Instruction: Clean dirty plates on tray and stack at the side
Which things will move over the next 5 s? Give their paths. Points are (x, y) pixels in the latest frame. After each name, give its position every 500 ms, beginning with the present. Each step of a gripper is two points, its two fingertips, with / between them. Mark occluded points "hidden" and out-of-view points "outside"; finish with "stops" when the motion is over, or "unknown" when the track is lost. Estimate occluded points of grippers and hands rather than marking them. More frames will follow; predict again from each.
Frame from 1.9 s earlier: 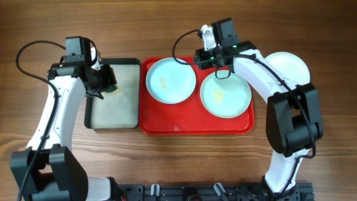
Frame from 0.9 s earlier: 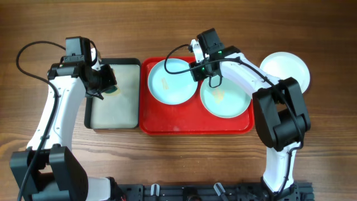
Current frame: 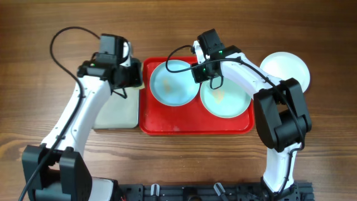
green and yellow sponge: (137, 80) (149, 81) (158, 83) (162, 86) (168, 86) (175, 83) (166, 84) (166, 82) (166, 79) (169, 77) (166, 80)
robot's left gripper: (137, 76)/(137, 76) (154, 74)/(154, 74) (158, 79)/(158, 79) (160, 83)/(160, 83) (172, 85)/(172, 85) (177, 83)/(177, 83) (167, 83)/(167, 83) (166, 83)/(166, 83) (164, 80)/(164, 80) (172, 72)/(172, 72) (168, 76)/(168, 76)

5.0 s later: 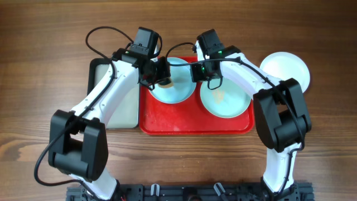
light blue plate: (172, 80) (172, 80) (172, 80) (171, 80) (171, 80) (171, 80) (173, 74) (146, 71) (119, 69) (112, 57) (120, 58)
green and yellow sponge: (165, 80) (161, 87) (151, 87) (134, 85) (117, 83) (110, 94) (112, 98) stops
robot's left gripper: (166, 76)/(166, 76) (161, 85)/(161, 85) (164, 87)/(164, 87) (181, 86)/(181, 86) (117, 78)/(117, 78) (108, 91)/(108, 91) (109, 95)/(109, 95) (108, 93)/(108, 93) (111, 100)/(112, 100) (112, 98)/(112, 98) (112, 97)/(112, 97)
robot's right gripper: (195, 76)/(195, 76) (195, 76)/(195, 76) (195, 76)/(195, 76) (195, 76)/(195, 76) (192, 76)/(196, 75) (191, 74)/(195, 74) (196, 64)/(196, 64) (174, 43)/(174, 43) (139, 52)/(139, 52) (121, 40)/(121, 40) (122, 42)/(122, 42)

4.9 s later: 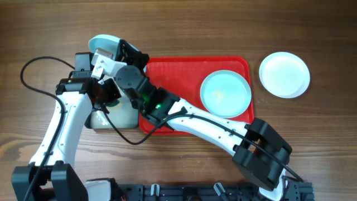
light blue plate: (117, 56) (133, 62) (199, 63) (266, 64) (281, 68) (284, 74) stops
mint green plate: (225, 94) (225, 94) (225, 94) (225, 94) (225, 94) (225, 94) (225, 94) (221, 95) (211, 95) (201, 95) (194, 93)
robot's right gripper: (121, 41)/(121, 41) (151, 45)/(151, 45) (211, 45)/(212, 45) (297, 71)/(298, 71) (306, 80)/(307, 81) (284, 75)/(294, 83) (242, 84)/(251, 85) (243, 92)/(248, 92) (221, 94)/(227, 95) (218, 89)/(224, 89) (215, 92)/(215, 92)

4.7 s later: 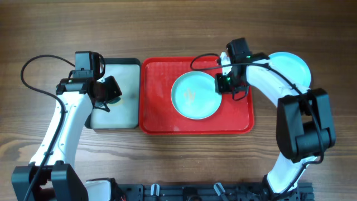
mint green plate: (196, 95) (192, 91) (187, 87) (187, 89) (185, 91) (183, 92) (182, 92) (181, 91) (180, 90) (179, 88) (178, 88)
green and yellow sponge: (114, 97) (114, 97) (114, 97) (114, 97) (114, 97) (114, 97) (114, 94) (114, 91) (114, 87) (121, 83) (134, 81)
robot's left gripper: (113, 94)/(113, 94) (113, 94)/(113, 94) (113, 94)/(113, 94) (113, 93)/(113, 93) (113, 93)/(113, 93) (113, 93)/(113, 93) (113, 93)/(113, 93) (113, 93)/(113, 93) (112, 89)/(112, 89) (124, 84)/(124, 84) (135, 75)/(135, 75)
robot's right gripper: (217, 91)/(221, 91) (211, 87)/(211, 87) (210, 85)/(210, 85) (208, 85)/(208, 85) (204, 86)/(207, 85) (206, 88)/(209, 87) (205, 88)/(207, 87) (205, 89)/(206, 89) (204, 87)/(205, 87) (204, 85)/(204, 85) (200, 86)/(200, 86)

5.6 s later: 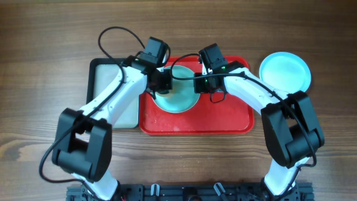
green and yellow sponge: (164, 88) (164, 93) (171, 92) (168, 90) (164, 88) (162, 93) (167, 89) (169, 84) (171, 79) (139, 88) (118, 95)
robot's left gripper: (165, 85)/(165, 85) (163, 91)/(163, 91) (174, 91)/(174, 91) (174, 78)/(174, 78) (166, 86)/(166, 86) (162, 90)/(162, 90) (170, 87)/(170, 87) (177, 87)/(177, 87) (184, 85)/(184, 85) (120, 87)/(121, 87) (115, 93)/(115, 93)

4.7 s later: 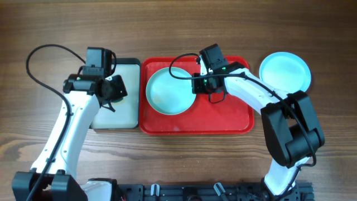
mint green plate: (171, 91) (171, 91) (171, 91) (172, 91) (172, 91) (171, 91) (173, 77) (158, 68) (138, 61) (118, 55) (116, 53)
robot's left gripper: (115, 92)/(115, 92) (116, 93)/(116, 93) (113, 99)/(126, 96) (90, 84)/(115, 72) (66, 87)/(88, 68) stops
robot's right gripper: (195, 88)/(195, 88) (195, 88)/(195, 88) (195, 88)/(195, 88) (195, 87)/(196, 87) (195, 88)/(196, 88) (193, 89)/(194, 89) (198, 76)/(198, 76) (176, 51)/(176, 51) (150, 49)/(150, 49) (127, 44)/(127, 44) (126, 43)/(126, 42)

